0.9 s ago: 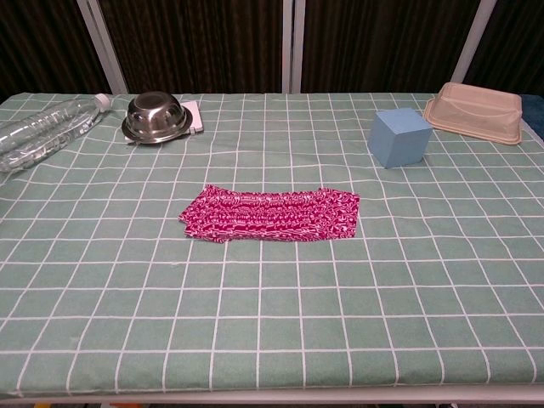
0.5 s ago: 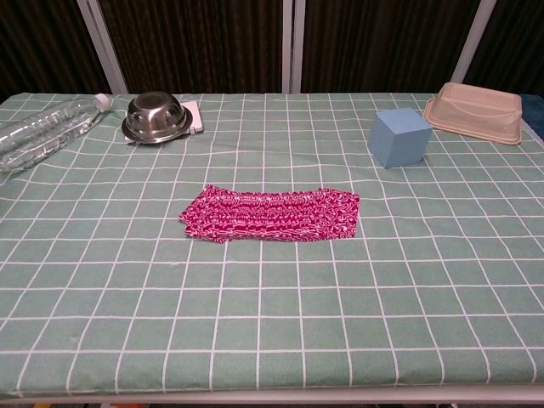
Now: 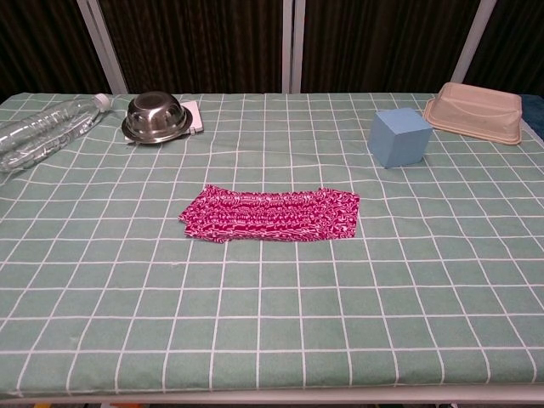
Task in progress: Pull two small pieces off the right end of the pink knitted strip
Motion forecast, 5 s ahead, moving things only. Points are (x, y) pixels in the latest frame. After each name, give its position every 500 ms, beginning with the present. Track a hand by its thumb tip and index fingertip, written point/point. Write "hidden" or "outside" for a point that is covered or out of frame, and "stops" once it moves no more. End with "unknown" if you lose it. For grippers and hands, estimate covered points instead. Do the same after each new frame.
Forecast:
pink patterned card: (339, 213) (339, 213) (339, 213) (339, 213) (339, 213) (339, 213) (341, 212) (364, 207) (406, 205) (414, 205) (414, 205)
right robot hand: outside (542, 178)/(517, 117) (482, 232)/(411, 173) (435, 244)/(362, 194) (410, 250)/(342, 206) (403, 252)/(336, 209) (405, 253)/(338, 209) (441, 255)/(372, 207) (489, 249)/(418, 202) (480, 232)/(408, 184) (432, 237)/(365, 190)

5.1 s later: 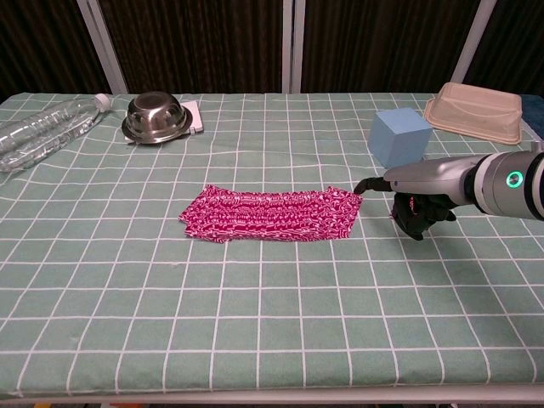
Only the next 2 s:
pink patterned card: (340, 212) (340, 212) (358, 225) (406, 251) (428, 290)
right robot hand: (422, 239)/(355, 192) (405, 242)/(342, 201) (430, 251)/(362, 217) (495, 276)/(412, 240) (529, 306)/(436, 275)

